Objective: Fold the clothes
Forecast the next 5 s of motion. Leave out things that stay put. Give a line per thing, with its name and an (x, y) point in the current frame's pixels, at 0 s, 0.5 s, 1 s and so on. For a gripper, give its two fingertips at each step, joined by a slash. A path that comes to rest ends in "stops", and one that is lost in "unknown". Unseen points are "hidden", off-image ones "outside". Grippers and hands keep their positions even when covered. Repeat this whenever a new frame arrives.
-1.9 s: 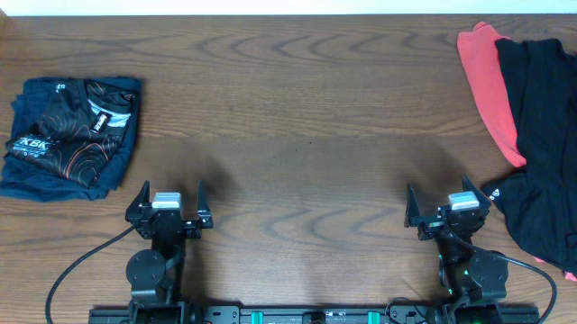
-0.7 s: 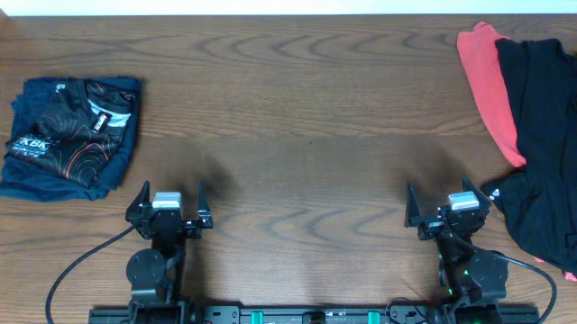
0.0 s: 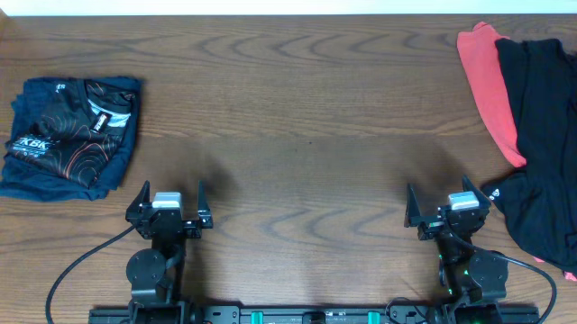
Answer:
black t-shirt: (544, 148) (544, 148) (544, 148) (544, 148) (544, 148) (525, 140) (507, 131) (455, 126) (424, 125) (406, 125) (406, 125)
red printed t-shirt: (530, 140) (530, 140) (530, 140) (530, 140) (530, 140) (529, 140) (528, 140) (518, 151) (503, 164) (494, 171) (494, 171)
robot's left gripper: (150, 183)/(199, 183) (150, 183)/(199, 183) (153, 189)/(201, 187) (149, 191)/(197, 185) (156, 188)/(202, 182) (156, 188)/(202, 182) (156, 189)/(202, 182) (156, 189)/(202, 182) (158, 181)/(204, 174) (227, 160)/(266, 159) (309, 172)/(339, 179)
robot's right gripper: (409, 185)/(460, 177) (409, 185)/(460, 177) (413, 186)/(461, 184) (451, 167)/(503, 177) (480, 187)/(512, 205) (502, 194)/(502, 194) (493, 104)/(493, 104) (314, 94)/(314, 94) (319, 104)/(359, 90) (456, 163)/(493, 179) (452, 199)/(482, 215)

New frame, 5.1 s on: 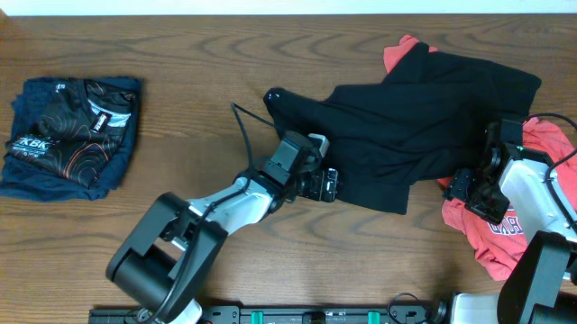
black t-shirt: (406, 125) (405, 126) (360, 121) (341, 120) (344, 123) (360, 142) (349, 145) (347, 146) (338, 150) (288, 157) (284, 157)
red printed t-shirt: (494, 171) (494, 171) (478, 175) (469, 175) (483, 173) (521, 181) (515, 188) (514, 189) (514, 189) (494, 182) (495, 181)
robot's left gripper: (315, 175)/(344, 182) (315, 184)/(316, 184) (194, 144)/(213, 135) (268, 160)/(288, 158) (279, 157)/(300, 155) (243, 147)/(262, 140) (236, 169)/(259, 162) (275, 209)/(302, 199) (247, 206)/(248, 205) (169, 196)/(170, 195) (167, 197)/(168, 196)
robot's right gripper: (452, 198)/(481, 215) (452, 193)/(452, 193) (437, 190)/(437, 190) (434, 173)/(434, 173) (498, 168)/(498, 168) (564, 188)/(565, 188) (493, 153)/(495, 155) (472, 147)/(482, 152) (471, 147)/(482, 152) (459, 145)/(464, 146) (431, 151)/(431, 151)

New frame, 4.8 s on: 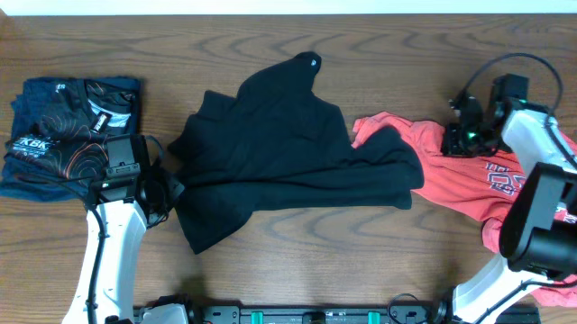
black t-shirt: (284, 157) (284, 157) (284, 157) (284, 157) (284, 157) (284, 157) (288, 142) (288, 139) (288, 139) (288, 139) (307, 103)
red printed t-shirt: (491, 183) (500, 178) (541, 198) stops
robot's left gripper: (167, 197)/(168, 196) (167, 197)/(168, 197) (167, 198)/(168, 197) (168, 200)/(168, 199) (168, 200)/(168, 199) (168, 200)/(168, 199) (172, 187)/(172, 186) (174, 185)/(175, 184) (176, 190)/(177, 189) (176, 191)/(177, 190) (181, 115)/(182, 115)
robot's right gripper: (438, 149)/(438, 149) (455, 131)/(455, 131) (566, 155)/outside (445, 112)/(470, 116) (381, 129)/(402, 125) (393, 120)/(393, 120) (461, 24)/(490, 32) (411, 139)/(437, 142) (375, 170)/(402, 171) (382, 168)/(382, 168) (469, 95)/(469, 95)

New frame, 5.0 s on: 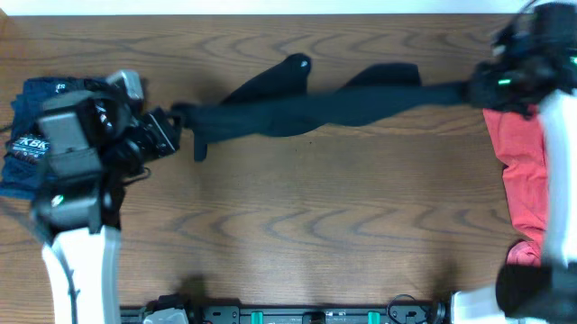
black t-shirt: (307, 103) (352, 131) (343, 72) (334, 14) (352, 79) (352, 132) (353, 149) (353, 147) (353, 147) (353, 143) (352, 138)
robot's left gripper: (181, 115)/(182, 115) (137, 97)/(138, 97) (151, 23)/(152, 23) outside (226, 110)/(227, 109) (245, 231)/(246, 231) (248, 199)/(249, 198) (247, 217)/(261, 212) (260, 214)/(268, 216) (286, 193)/(287, 193) (281, 160)/(282, 160)
robot's right gripper: (469, 95)/(469, 95) (575, 75)/(575, 75) (537, 38)/(537, 38) outside (525, 101)/(525, 101) (503, 200)/(503, 200) (497, 187)/(497, 187) (496, 187)/(496, 187) (496, 187)/(496, 187) (496, 186)/(496, 186) (497, 181)/(497, 181)

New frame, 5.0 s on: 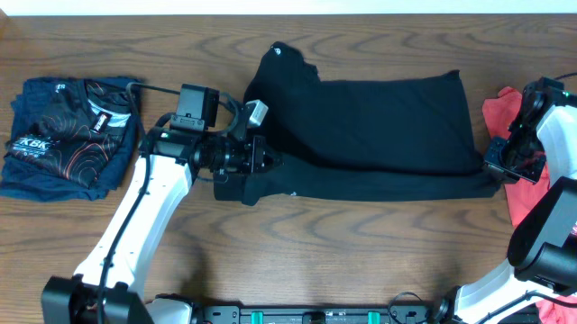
black t-shirt: (352, 138) (352, 137) (350, 135) (350, 135) (350, 135) (348, 144) (344, 160) (343, 167) stops
robot's left gripper: (281, 160)/(282, 160) (277, 157)/(278, 157) (264, 151)/(264, 151) (252, 159)/(266, 152) (225, 181)/(246, 174) (216, 192)/(233, 187) (190, 207)/(206, 201) (212, 181)/(236, 174) (264, 200)/(288, 198) (295, 206)/(310, 206) (296, 208)/(310, 207)
robot's right gripper: (497, 181)/(497, 181) (496, 177)/(497, 177) (492, 156)/(495, 157) (477, 152)/(497, 161) (468, 168)/(486, 175) (478, 182)/(478, 182) (476, 217)/(476, 217) (460, 199)/(487, 212) (468, 180)/(497, 195) stops

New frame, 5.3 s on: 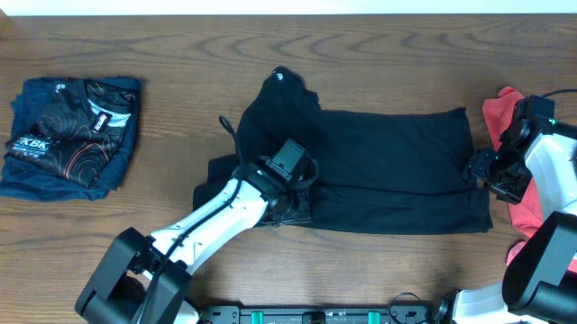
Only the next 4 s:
black t-shirt: (343, 167) (343, 167) (343, 167) (343, 167) (343, 167) (343, 167) (342, 167) (336, 170) (325, 175)
robot's left gripper: (292, 215)/(311, 214) (292, 205)/(310, 203) (291, 210)/(309, 207) (302, 204)/(304, 204) (329, 162)/(332, 162) (290, 159)/(306, 161) (229, 187)/(241, 184) (208, 220)/(219, 217) (197, 116)/(238, 112)
robot's right gripper: (467, 179)/(497, 195) (467, 179)/(497, 195) (467, 179)/(497, 195) (467, 179)/(497, 195) (467, 179)/(497, 195) (467, 179)/(497, 195) (468, 180)/(496, 195) (467, 184)/(495, 199) (458, 162)/(489, 176)

